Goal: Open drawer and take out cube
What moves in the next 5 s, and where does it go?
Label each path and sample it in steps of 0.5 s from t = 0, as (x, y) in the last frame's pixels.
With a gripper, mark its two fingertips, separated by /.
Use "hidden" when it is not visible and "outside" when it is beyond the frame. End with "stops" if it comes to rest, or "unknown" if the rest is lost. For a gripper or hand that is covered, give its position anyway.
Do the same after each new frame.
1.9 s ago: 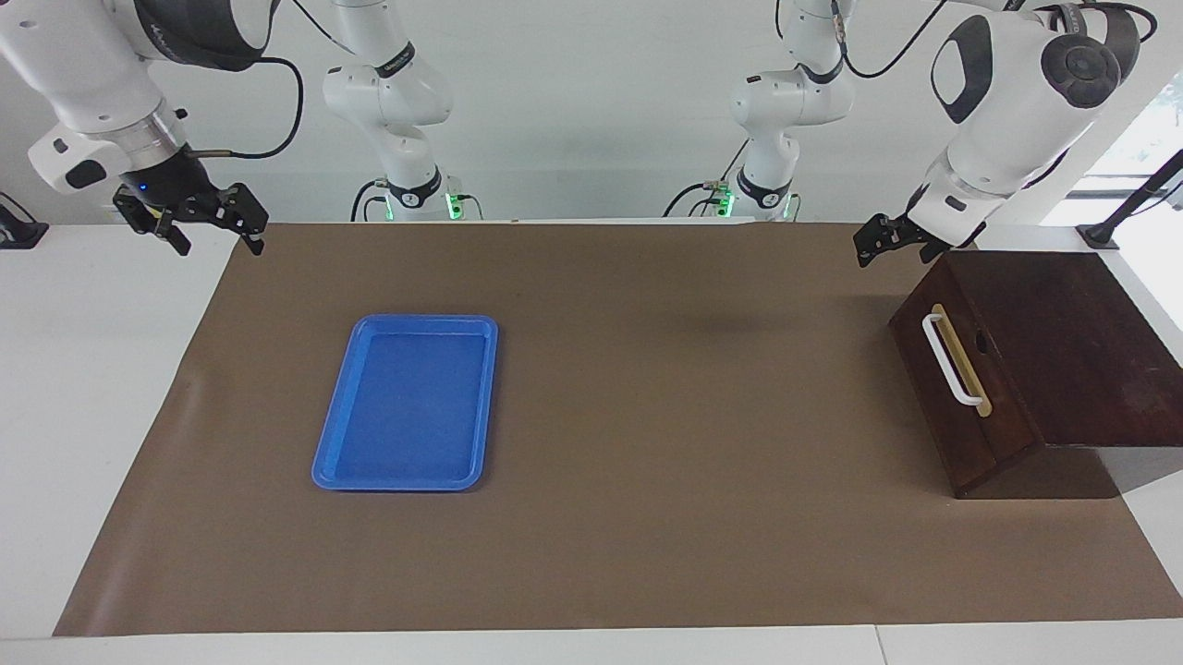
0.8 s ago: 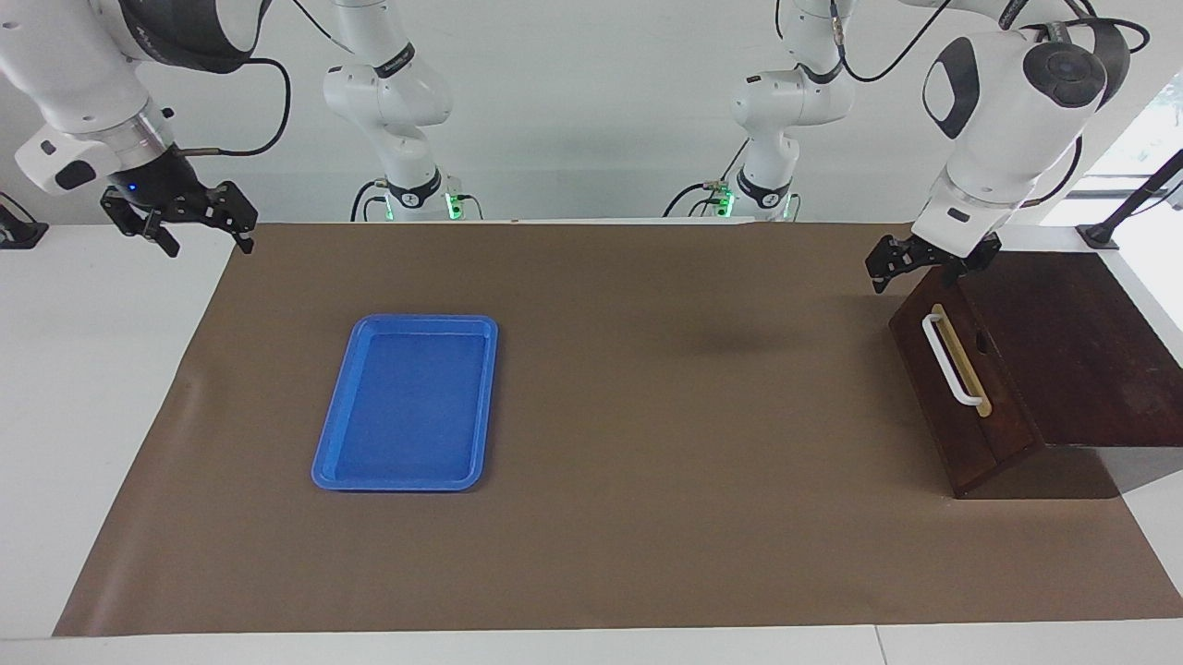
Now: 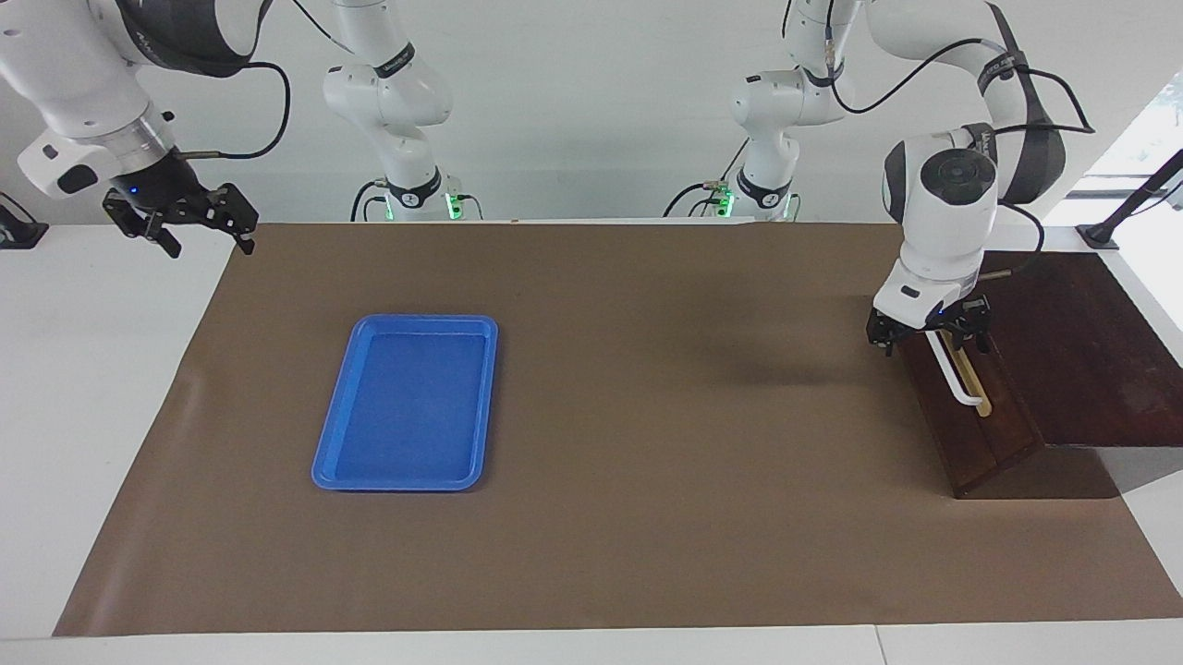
wooden drawer with white handle: (1020, 366) (1020, 366) (1011, 366) (941, 369) stops
yellow cube: hidden hidden (985, 342) (919, 340) (915, 340) (913, 340) (911, 342) (911, 342) (916, 338) (893, 326) (805, 319)
robot's left gripper: (897, 362)/(959, 355) (890, 366)/(950, 358) (849, 378)/(906, 367) (798, 371)/(854, 360) (831, 350)/(888, 331) (933, 344)/(979, 316) (930, 345)/(968, 318) (917, 353)/(954, 325) (923, 352)/(944, 336) (928, 332)/(945, 310) (838, 334)/(832, 306)
robot's right gripper: (182, 253)/(250, 250) (185, 253)/(252, 250) (188, 254)/(255, 250) (193, 253)/(261, 250) (195, 253)/(263, 249) (211, 250)/(277, 249) (223, 249)/(288, 250) (267, 246)/(325, 254) (379, 234)/(417, 259) (516, 267)/(535, 305) (597, 286)/(605, 330)

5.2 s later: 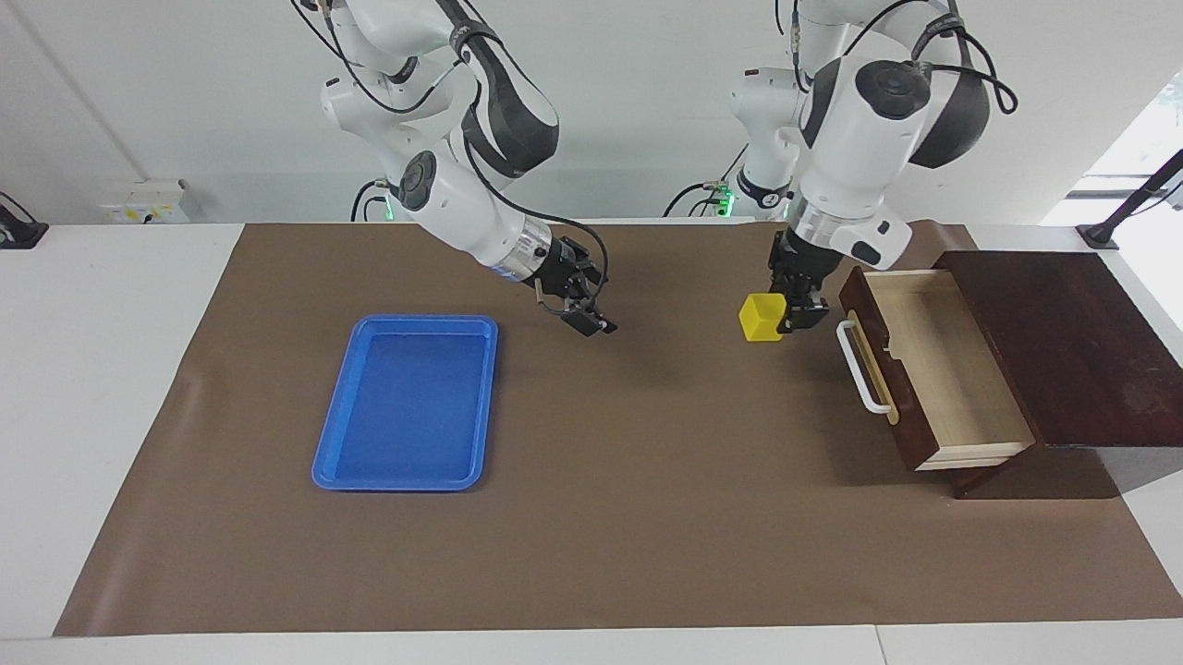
wooden drawer with white handle: (937, 369) (937, 369) (937, 369) (937, 369) (937, 369) (937, 369) (937, 369) (937, 369) (937, 369) (987, 368) (1020, 366)
yellow cube: (762, 316) (688, 305) (646, 298) (634, 298) (634, 300) (634, 301) (612, 309) (560, 327) (453, 354) (414, 380) (413, 389)
robot's left gripper: (788, 330)/(777, 302) (682, 312)/(673, 288) (654, 313)/(646, 289) (651, 313)/(643, 290) (652, 313)/(643, 290) (651, 313)/(643, 289) (653, 314)/(643, 286) (758, 349)/(741, 304) (879, 362)/(857, 316) (943, 360)/(917, 315) (983, 354)/(955, 310)
robot's right gripper: (605, 284)/(613, 327) (612, 293)/(618, 338) (622, 287)/(633, 330) (631, 283)/(646, 323) (626, 287)/(640, 327) (630, 295)/(640, 324) (630, 301)/(637, 325) (581, 317)/(585, 344) (430, 358)/(425, 387) (416, 377)/(415, 404) (426, 386)/(425, 414)

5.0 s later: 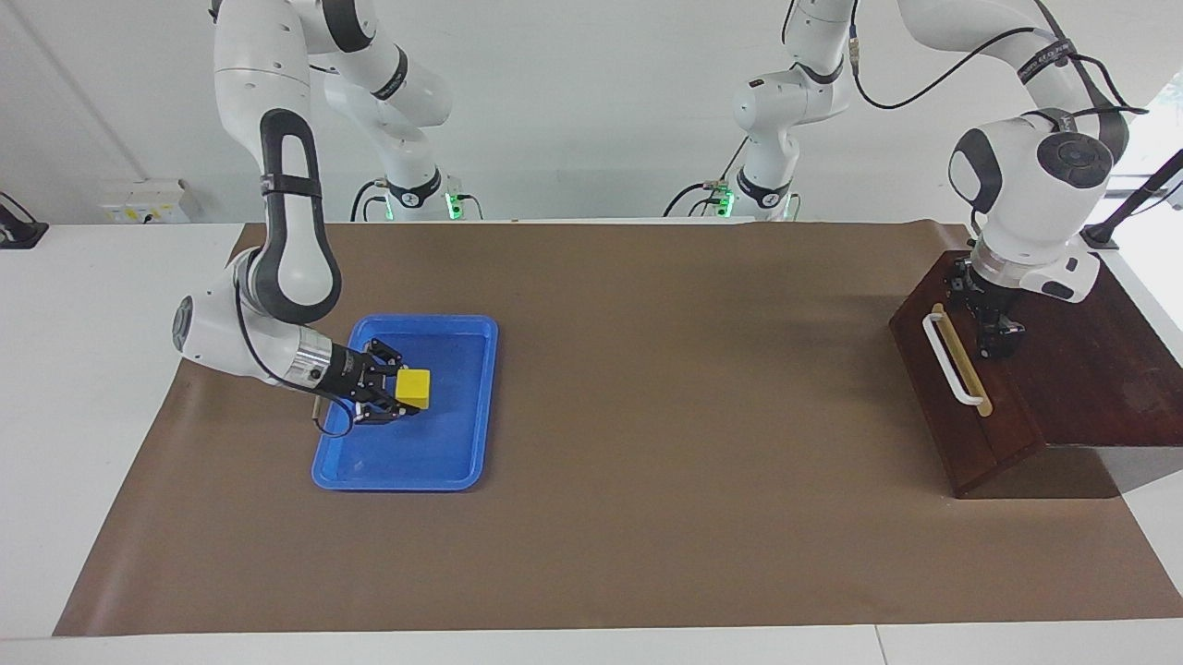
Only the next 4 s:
yellow cube: (412, 388) (433, 405) (434, 419) stops
robot's left gripper: (983, 354)/(955, 310) (978, 351)/(957, 306) (920, 295)/(952, 260) (871, 257)/(923, 238) (877, 250)/(932, 239) (887, 236)/(946, 228) (890, 246)/(949, 239) stops
robot's right gripper: (424, 386)/(423, 413) (440, 409)/(439, 438) (443, 415)/(443, 443) (444, 411)/(444, 447) (440, 405)/(440, 453) (392, 372)/(401, 421) (309, 282)/(356, 300) (256, 241)/(324, 234) (246, 231)/(315, 229)

